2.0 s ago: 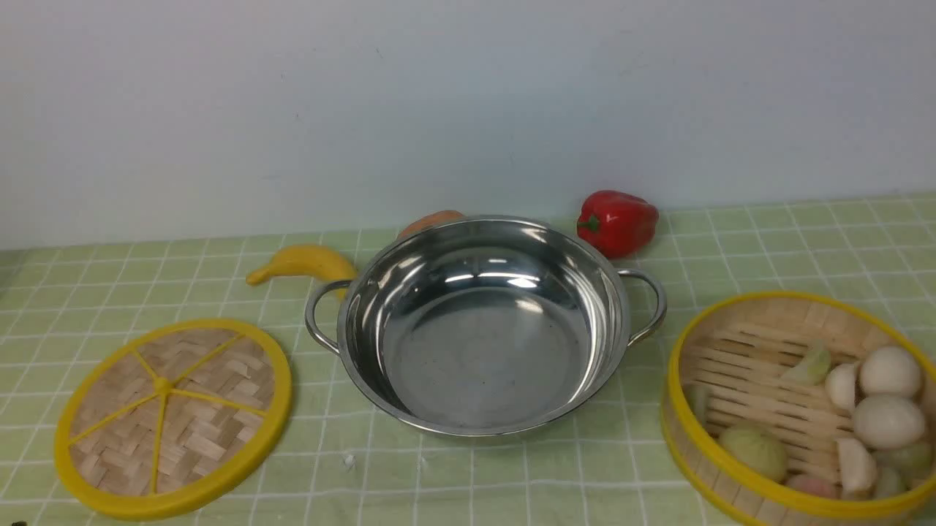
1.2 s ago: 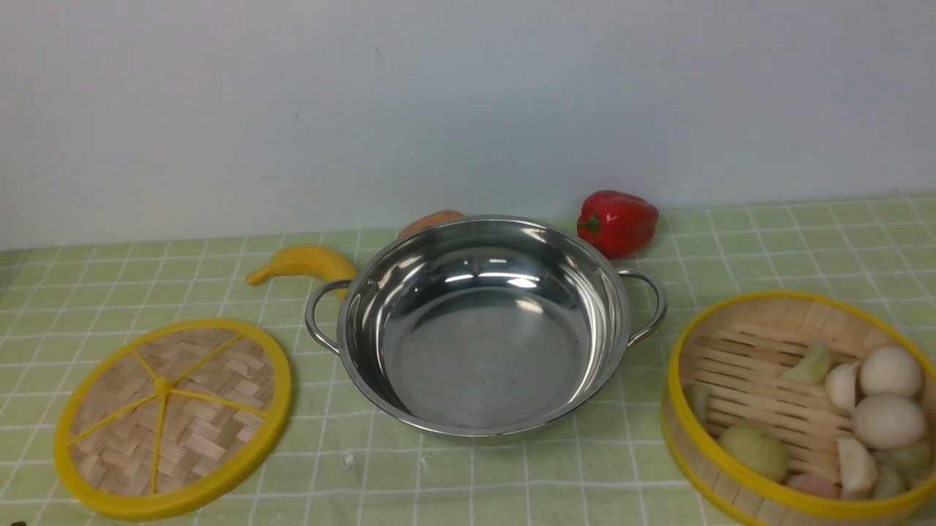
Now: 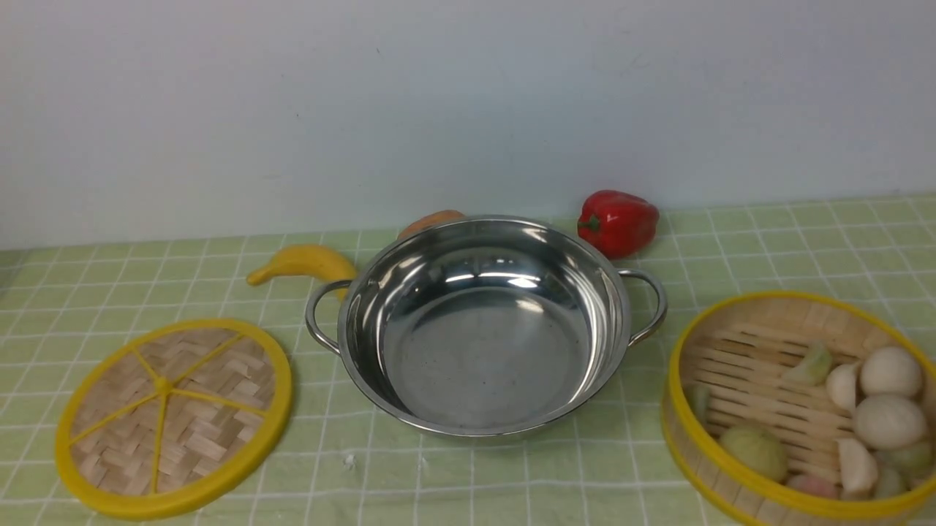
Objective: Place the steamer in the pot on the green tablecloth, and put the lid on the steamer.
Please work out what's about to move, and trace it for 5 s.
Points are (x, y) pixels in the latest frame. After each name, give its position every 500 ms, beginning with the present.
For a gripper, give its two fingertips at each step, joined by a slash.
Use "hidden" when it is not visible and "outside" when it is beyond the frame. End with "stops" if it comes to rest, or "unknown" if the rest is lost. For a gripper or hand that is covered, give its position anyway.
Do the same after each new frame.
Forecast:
bamboo steamer with buns: (809, 409) (809, 409) (809, 409) (809, 409) (808, 409) (806, 406) (804, 404) (808, 397) (819, 386) (768, 329) (600, 264)
robot's left gripper: outside outside (83, 419)/(122, 414) (97, 411)/(135, 407) (103, 411)/(140, 406) (103, 411)/(140, 406) (104, 403)/(141, 398) stops
robot's right gripper: outside outside (935, 192)/outside (897, 330)/(924, 321) (870, 323)/(894, 313) (834, 335)/(856, 324) (855, 332)/(867, 326) (895, 355)/(908, 350) (922, 378)/(932, 376) outside (729, 196)/(736, 195)

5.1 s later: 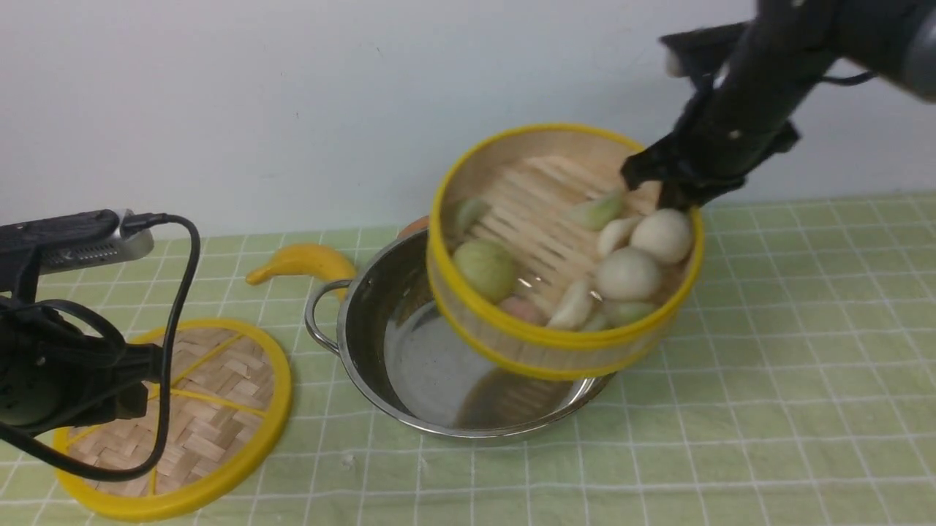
bamboo steamer with buns: (566, 251) (468, 298) (484, 319) stops
yellow-rimmed woven lid: (174, 418) (174, 418) (174, 418) (174, 418) (173, 418) (172, 418) (171, 418) (166, 422) (147, 319) (380, 259) (467, 285)
robot's left gripper: (104, 404)/(141, 400) (104, 410)/(141, 405) (104, 410)/(141, 405) (101, 389)/(138, 386) (99, 332)/(134, 327) (142, 372)/(173, 370) (151, 383)/(181, 381) (157, 384)/(173, 383) (79, 269)/(98, 267) (410, 209)/(426, 216) (461, 253)/(475, 261)
robot's right gripper: (664, 215)/(672, 214) (560, 253)/(567, 252) (573, 278)/(579, 276) (555, 276)/(583, 269) (581, 175)/(634, 159) (652, 83)/(716, 70) outside outside outside outside outside

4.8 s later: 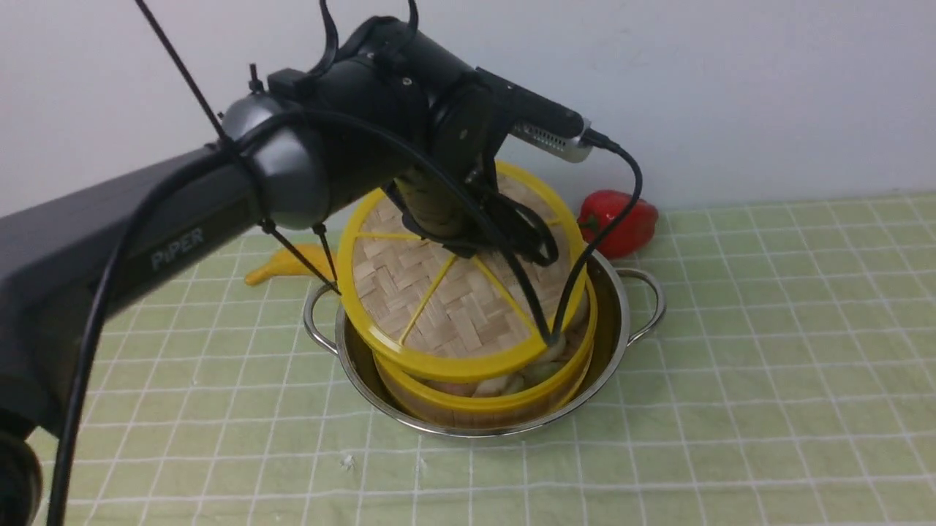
yellow-rimmed woven lid: (464, 272) (472, 305) (476, 309) stops
robot's left gripper: (457, 233)/(472, 241) (471, 262)/(484, 269) (478, 259)/(492, 266) (479, 271)/(492, 279) (471, 256)/(505, 276) (401, 184)/(465, 225) (313, 79)/(313, 79) (267, 324)/(267, 324) (264, 358)/(264, 358) (35, 437)/(42, 438) outside

